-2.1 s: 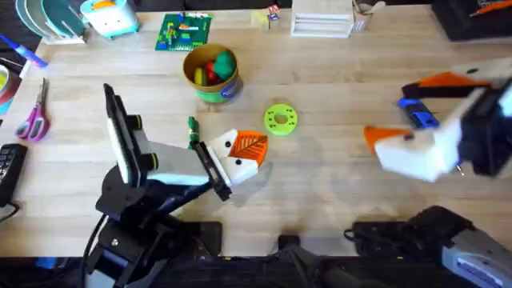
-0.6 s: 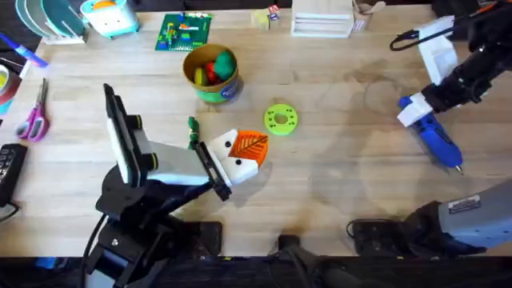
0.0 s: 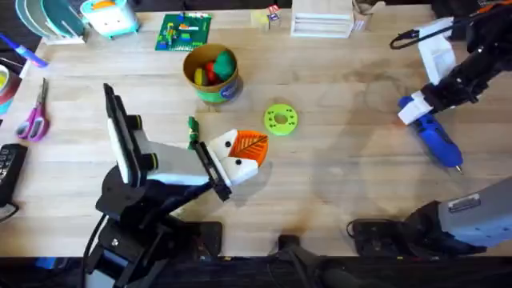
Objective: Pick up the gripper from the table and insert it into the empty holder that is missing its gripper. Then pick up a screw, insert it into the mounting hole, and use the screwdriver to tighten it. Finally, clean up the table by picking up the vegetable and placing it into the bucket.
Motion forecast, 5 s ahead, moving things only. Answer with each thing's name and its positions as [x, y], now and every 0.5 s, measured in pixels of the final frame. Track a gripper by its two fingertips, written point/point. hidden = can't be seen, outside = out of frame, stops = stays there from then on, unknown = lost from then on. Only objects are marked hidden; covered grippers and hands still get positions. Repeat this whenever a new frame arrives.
blue electric screwdriver: [433, 134] [433, 130] [446, 96] [411, 50] [303, 41] [242, 50] [227, 58] [216, 63] [216, 63] [219, 62] [221, 59]
right gripper: [410, 123]/[443, 105] [415, 116]/[432, 108] [432, 78]/[453, 70] [408, 27]/[429, 18] [292, 20]/[311, 5] [220, 36]/[238, 12] [203, 48]/[220, 20] [192, 56]/[207, 27] [192, 56]/[207, 27] [194, 54]/[210, 25] [198, 50]/[213, 22]

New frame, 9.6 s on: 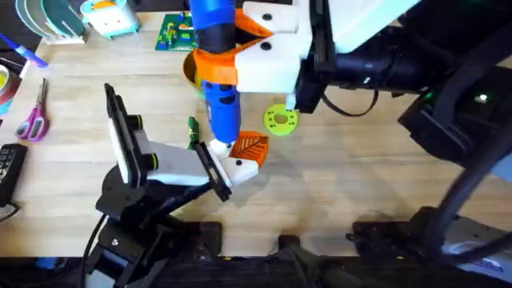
blue electric screwdriver: [218, 62] [219, 62] [219, 63] [218, 65] [261, 27] [329, 49] hidden hidden hidden hidden [354, 81]
left gripper: [267, 136]/[269, 138] [267, 136]/[269, 138] [267, 136]/[269, 138] [267, 136]/[269, 138] [267, 136]/[269, 138] [267, 136]/[269, 138] [261, 128]/[276, 148] [254, 117]/[282, 154] [232, 117]/[265, 145] [197, 125]/[237, 136] [162, 133]/[209, 126]
right gripper: [194, 53]/[210, 25] [194, 54]/[210, 25] [194, 55]/[210, 26] [194, 56]/[209, 29] [242, 12]/[258, 5] [306, 47]/[309, 35] [330, 81]/[331, 51] [319, 93]/[333, 50] [303, 87]/[324, 51] [292, 76]/[312, 50] [280, 64]/[301, 50]

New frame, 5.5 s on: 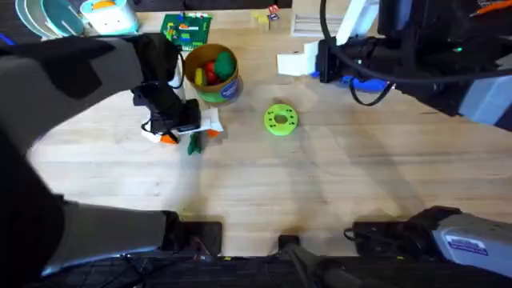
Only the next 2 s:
green leafy toy vegetable: [194, 136] [189, 140] [171, 56] [193, 61] [204, 70]
left gripper: [177, 144]/[212, 134] [186, 145]/[194, 143] [167, 56]/[175, 54] [188, 60]/[195, 57] [188, 74]/[218, 61]
right gripper: [280, 64]/[301, 50] [280, 64]/[301, 50] [279, 62]/[301, 47] [280, 61]/[301, 47] [282, 75]/[304, 60]

